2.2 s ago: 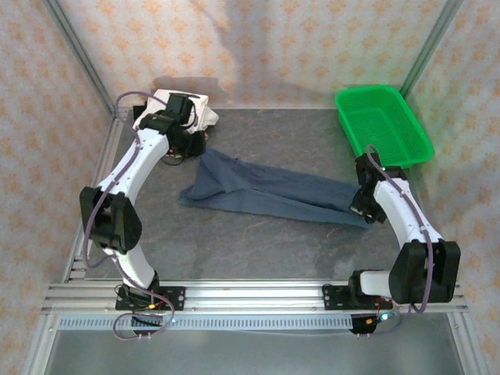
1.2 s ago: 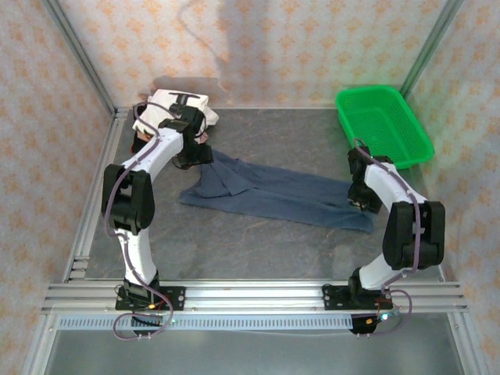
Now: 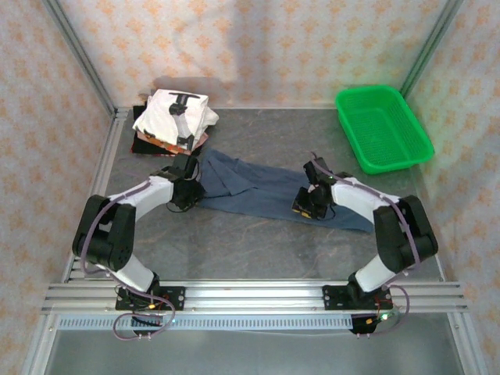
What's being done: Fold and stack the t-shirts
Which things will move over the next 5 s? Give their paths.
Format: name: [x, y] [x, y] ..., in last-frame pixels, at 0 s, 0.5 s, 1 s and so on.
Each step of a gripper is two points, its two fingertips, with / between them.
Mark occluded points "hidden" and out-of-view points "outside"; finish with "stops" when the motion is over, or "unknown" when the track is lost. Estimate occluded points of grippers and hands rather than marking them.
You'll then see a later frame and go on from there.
dark blue t-shirt: [271, 194] [272, 197] [272, 203] [271, 205] [271, 205] [271, 205] [271, 203] stops
robot's left gripper: [196, 200]/[199, 198] [189, 205]/[191, 204] [175, 231]/[182, 223] [189, 199]/[201, 187] [179, 200]/[192, 186] [169, 207]/[182, 192] [168, 208]/[181, 194] [175, 211]/[189, 198] [181, 204]/[196, 193] [197, 176]/[208, 171] [199, 177]/[208, 175]
robot's right gripper: [297, 209]/[303, 213] [308, 207]/[312, 209] [314, 212]/[321, 216] [244, 203]/[258, 203] [219, 219]/[232, 212] [228, 214]/[235, 209] [237, 200]/[237, 199] [242, 179]/[242, 179] [245, 177]/[254, 174] [253, 186]/[274, 185] [246, 204]/[267, 204]

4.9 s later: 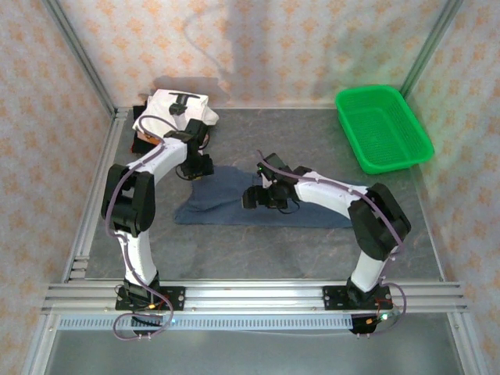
dark blue t-shirt: [271, 200] [271, 200] [271, 199] [271, 199] [271, 200] [272, 200] [275, 199] [276, 198] [272, 194] [267, 190] [263, 194]
robot's left gripper: [200, 176]/[208, 174] [201, 181]/[209, 180] [205, 174]/[205, 174] [205, 169]/[206, 169] [193, 162]/[204, 161] [180, 164]/[198, 157] [211, 197]/[221, 193] [224, 173]/[233, 171] [229, 151]/[239, 149] [237, 137]/[250, 134] [250, 132]/[267, 125]
robot's right gripper: [248, 204]/[268, 204] [246, 206]/[266, 207] [248, 210]/[268, 210] [249, 211]/[269, 211] [249, 211]/[269, 211] [257, 201]/[281, 203] [323, 201]/[345, 212] [328, 212]/[347, 226] [304, 218]/[322, 234] [264, 222]/[275, 243] [238, 217]/[249, 240]

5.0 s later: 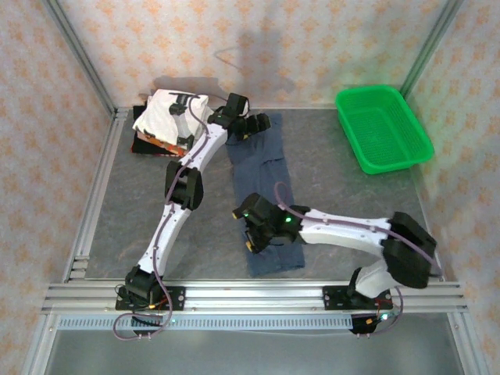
dark blue t-shirt: [263, 194] [263, 194] [263, 194] [263, 194] [263, 194] [261, 196] [259, 198] [257, 191] [255, 176] [255, 171] [255, 170]
robot's left gripper: [250, 132]/[267, 125] [226, 121]/[250, 111] [231, 254]/[249, 249] [247, 267]/[261, 262] [247, 269]/[257, 266] [256, 258]/[257, 258] [250, 273]/[250, 273] [244, 255]/[244, 255] [232, 209]/[233, 209] [230, 189]/[230, 189] [232, 178]/[232, 178]
robot's right gripper: [237, 217]/[248, 241] [288, 223]/[308, 235] [291, 253]/[308, 258] [293, 261]/[308, 264] [293, 261]/[308, 265] [300, 262]/[301, 263] [299, 268]/[299, 268] [289, 246]/[289, 246] [282, 206]/[282, 206] [283, 189]/[283, 189] [281, 181]/[281, 181]

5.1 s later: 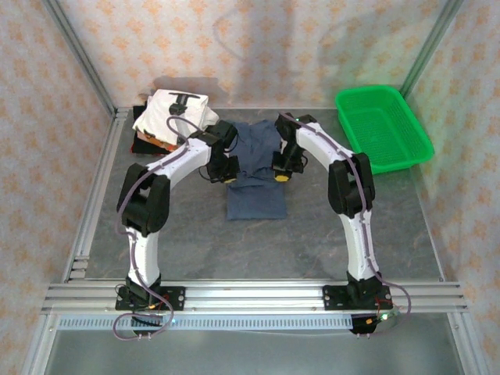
dark blue t-shirt: [255, 170] [255, 168] [255, 168] [255, 168] [255, 168] [256, 174] [259, 183] [261, 193] [261, 190] [261, 187] [262, 184]
robot's left gripper: [232, 179]/[232, 179] [220, 152]/[237, 145] [221, 207]/[236, 200] [229, 214]/[242, 206] [231, 215]/[238, 211] [234, 209]/[234, 208] [232, 227]/[232, 227] [230, 220]/[230, 220] [232, 185]/[232, 185] [234, 170]/[234, 169] [234, 164]/[234, 164]
robot's right gripper: [280, 180]/[280, 180] [279, 157]/[290, 161] [278, 196]/[289, 202] [277, 208]/[288, 215] [278, 207]/[285, 212] [284, 207]/[284, 207] [289, 225]/[289, 225] [289, 218]/[289, 218] [290, 180]/[290, 180] [290, 169]/[290, 169] [284, 158]/[290, 162]

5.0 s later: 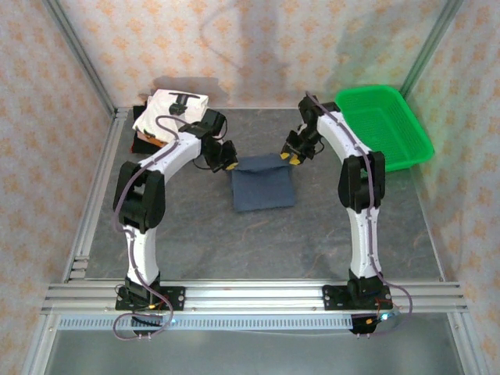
dark blue t-shirt: [262, 184] [260, 181] [261, 180] [258, 176] [256, 174] [256, 174] [256, 173] [254, 165] [240, 146] [223, 127] [208, 111]
robot's left gripper: [234, 164]/[234, 164] [215, 143]/[228, 132] [247, 165]/[249, 163] [235, 158]/[244, 153] [211, 152]/[232, 141] [216, 185]/[236, 177] [225, 181]/[242, 175] [237, 165]/[239, 164] [229, 131]/[231, 132] [221, 110]/[223, 111] [199, 97]/[201, 98]
robot's right gripper: [284, 158]/[290, 162] [290, 145]/[298, 152] [272, 163]/[273, 164] [270, 148]/[275, 154] [281, 131]/[297, 144] [285, 159]/[303, 172] [285, 162]/[303, 175] [285, 162]/[302, 176] [285, 161]/[301, 176] [283, 161]/[300, 176] [282, 163]/[298, 179]

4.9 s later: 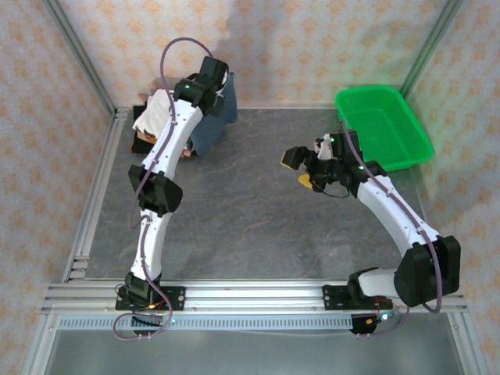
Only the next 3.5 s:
dark blue t-shirt: [211, 114] [199, 102] [187, 99] [175, 106] stops
robot's left gripper: [205, 100]/[206, 101] [189, 89]/[191, 90] [171, 86]/[173, 87] [127, 104]/[153, 102] [94, 104]/[121, 87] [121, 195]/[147, 181] [131, 172]/[158, 163] [147, 182]/[175, 178]
robot's right gripper: [282, 162]/[299, 178] [279, 161]/[296, 178] [278, 161]/[295, 178] [281, 163]/[298, 181] [314, 152]/[338, 166] [349, 184]/[375, 195] [347, 176]/[372, 186] [346, 171]/[372, 181]

